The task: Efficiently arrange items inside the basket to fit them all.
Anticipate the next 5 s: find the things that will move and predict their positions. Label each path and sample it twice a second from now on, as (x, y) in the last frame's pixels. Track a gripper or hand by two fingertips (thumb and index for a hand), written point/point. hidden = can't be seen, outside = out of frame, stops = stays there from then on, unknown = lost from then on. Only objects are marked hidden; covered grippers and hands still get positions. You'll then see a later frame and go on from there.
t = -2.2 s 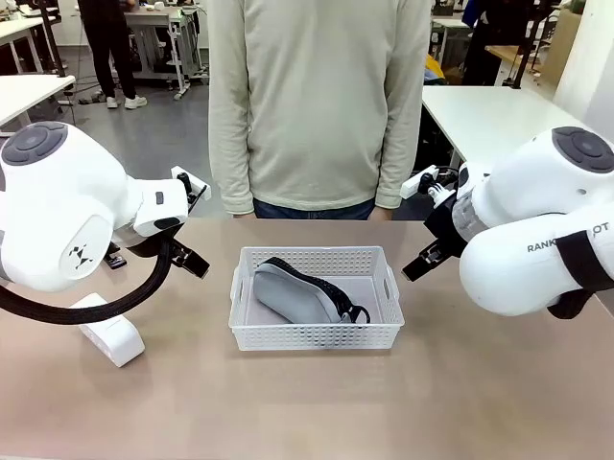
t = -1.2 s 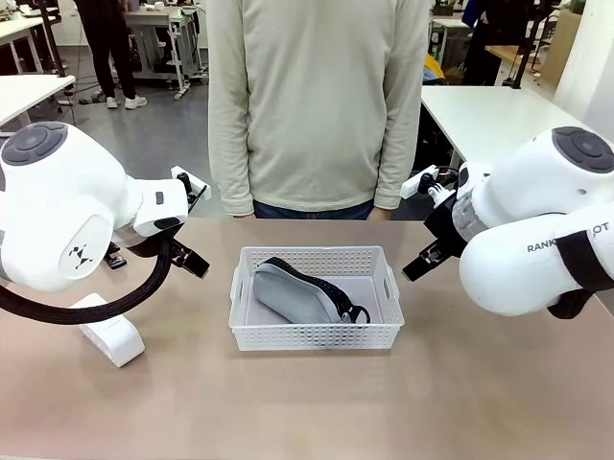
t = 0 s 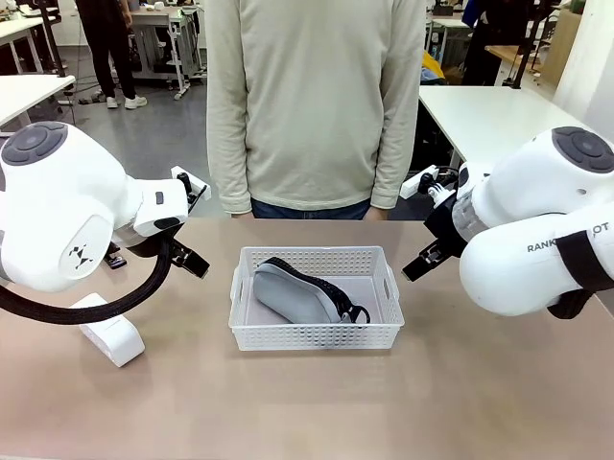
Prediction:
gray zippered pencil case: (303, 295) (303, 295) (303, 295) (307, 295) (327, 293) (346, 292) (362, 290) stops
hand on the left: (256, 238)/(250, 251) (255, 236)/(250, 250) (261, 228)/(257, 242) (284, 204)/(287, 221) (310, 218)/(309, 236) (336, 233)/(331, 251) (341, 240)/(333, 257) (259, 217)/(250, 225) (228, 239)/(223, 252) (220, 242)/(214, 256) (224, 242)/(218, 255)
hand on the right: (363, 232)/(367, 246) (360, 230)/(365, 245) (355, 224)/(358, 238) (346, 215)/(345, 226) (351, 241)/(357, 250) (355, 268)/(369, 273) (356, 275)/(374, 279) (341, 206)/(346, 214) (336, 222)/(340, 236) (338, 223)/(342, 237) (339, 226)/(343, 240)
robot's left gripper: (201, 273)/(168, 252) (201, 284)/(169, 267) (41, 185)/(21, 204) outside outside outside (18, 196)/outside (75, 240)/(28, 219) (81, 268)/(38, 246) (91, 292)/(42, 276) (102, 308)/(43, 311)
robot's right gripper: (437, 253)/(406, 275) (453, 275)/(420, 291) (595, 221)/(570, 193) outside outside outside stops

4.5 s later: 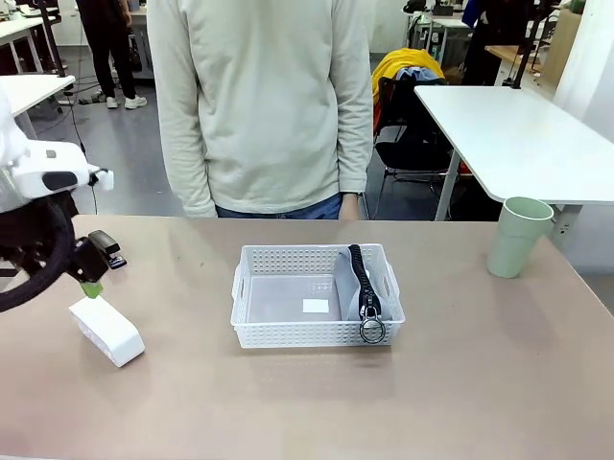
hand on the left: (220, 242)/(214, 256) (224, 242)/(218, 255) (231, 241)/(225, 255) (250, 239)/(245, 253) (265, 237)/(259, 251) stops
hand on the right: (338, 223)/(342, 237) (339, 226)/(343, 240) (343, 229)/(347, 243) (357, 230)/(362, 244) (369, 230)/(374, 245) stops
robot's left gripper: (91, 292)/(42, 276) (102, 308)/(43, 311) (99, 305)/(41, 302) (103, 320)/(38, 328) (135, 274)/(82, 312) (131, 286)/(75, 315) (118, 289)/(62, 317) (123, 319)/(69, 346) (135, 328)/(83, 355) (125, 340)/(104, 351) (117, 342)/(112, 345)

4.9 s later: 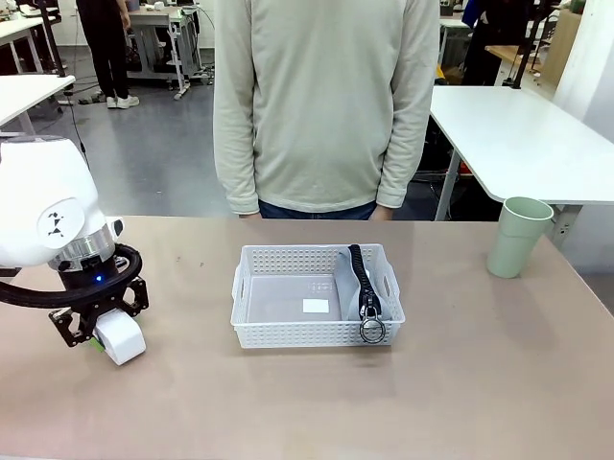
white digital clock: (110, 328) (109, 326) (77, 276) (57, 236) (64, 241) (180, 240) (237, 252) (284, 264) (292, 277) (292, 289) (290, 295)
robot's left gripper: (126, 337)/(102, 350) (127, 334)/(98, 349) (105, 291)/(71, 302) (84, 243)/(51, 252) (92, 250)/(58, 259) (212, 254)/(183, 245) (285, 283)/(269, 265) (295, 280)/(277, 264) (311, 284)/(292, 275) (301, 309)/(282, 297) (304, 307)/(280, 291)

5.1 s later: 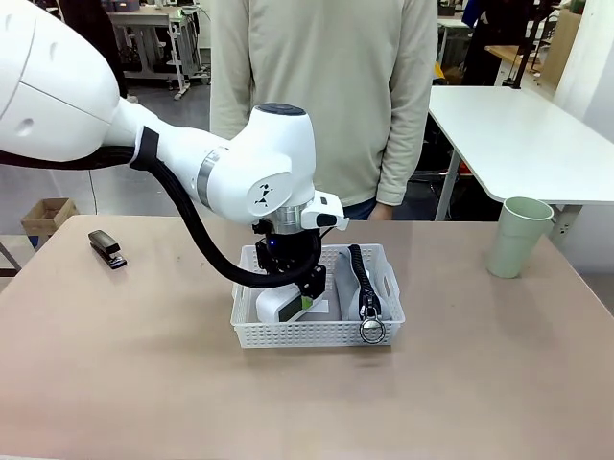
white digital clock: (290, 296) (290, 296) (290, 296) (290, 296) (314, 294) (332, 292) stops
hand on the left: (261, 235)/(255, 248) (258, 233)/(252, 246) (277, 195)/(277, 208) (276, 257)/(263, 283) (306, 282)/(298, 310) (318, 279)/(316, 304) (289, 258)/(286, 279) (260, 238)/(255, 255) (243, 227)/(237, 241) (243, 230)/(237, 244) (254, 229)/(248, 243)
hand on the right: (366, 229)/(370, 243) (363, 226)/(367, 241) (344, 191)/(348, 201) (304, 238)/(315, 258) (312, 260)/(327, 276) (329, 260)/(343, 271) (338, 245)/(348, 257) (347, 229)/(354, 242) (354, 220)/(359, 235) (355, 223)/(360, 238) (362, 225)/(366, 240)
robot's left gripper: (307, 306)/(279, 288) (313, 293)/(278, 271) (239, 213)/(202, 211) (21, 179)/outside outside outside outside outside (76, 197)/(40, 235) (101, 199)/(58, 214) (102, 199)/(59, 216)

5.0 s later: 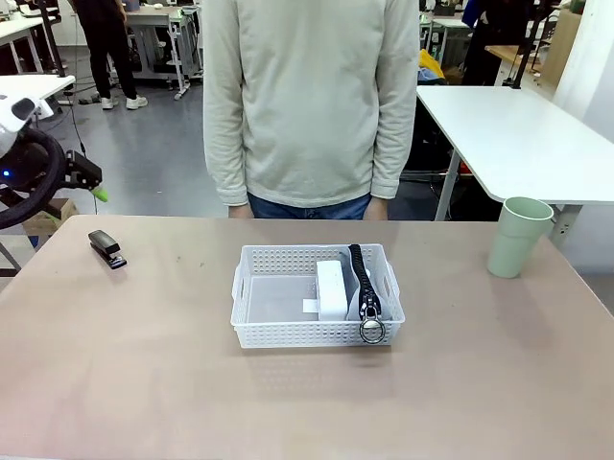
hand on the left: (254, 229)/(248, 243) (273, 228)/(268, 242) (264, 230)/(258, 245) (257, 232)/(251, 246) (260, 234)/(254, 248) stops
hand on the right: (362, 225)/(366, 240) (377, 228)/(382, 242) (371, 230)/(376, 244) stops
robot's left gripper: (102, 199)/(59, 216) (91, 228)/(44, 231) (108, 233)/(64, 236) (113, 228)/(68, 234) (129, 219)/(88, 237) (122, 222)/(79, 236) (124, 223)/(83, 239) (122, 237)/(83, 253) (122, 244)/(83, 260) (118, 247)/(90, 258) (111, 249)/(96, 255)

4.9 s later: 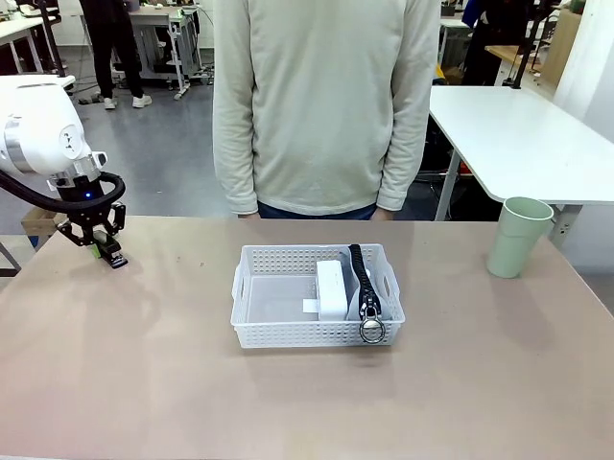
black stapler: (109, 249) (109, 249) (52, 216) (41, 219) (107, 218) (173, 216) (224, 222) (254, 238) (279, 255) (283, 274) (286, 292)
robot's left gripper: (106, 251)/(101, 253) (113, 248)/(97, 254) (67, 215)/(51, 221) (49, 221)/(35, 226) (53, 220)/(39, 225) (138, 201)/(122, 211) (276, 227)/(258, 236) (286, 236)/(267, 244) (299, 256)/(281, 261) (306, 283)/(288, 283) (303, 299)/(287, 296)

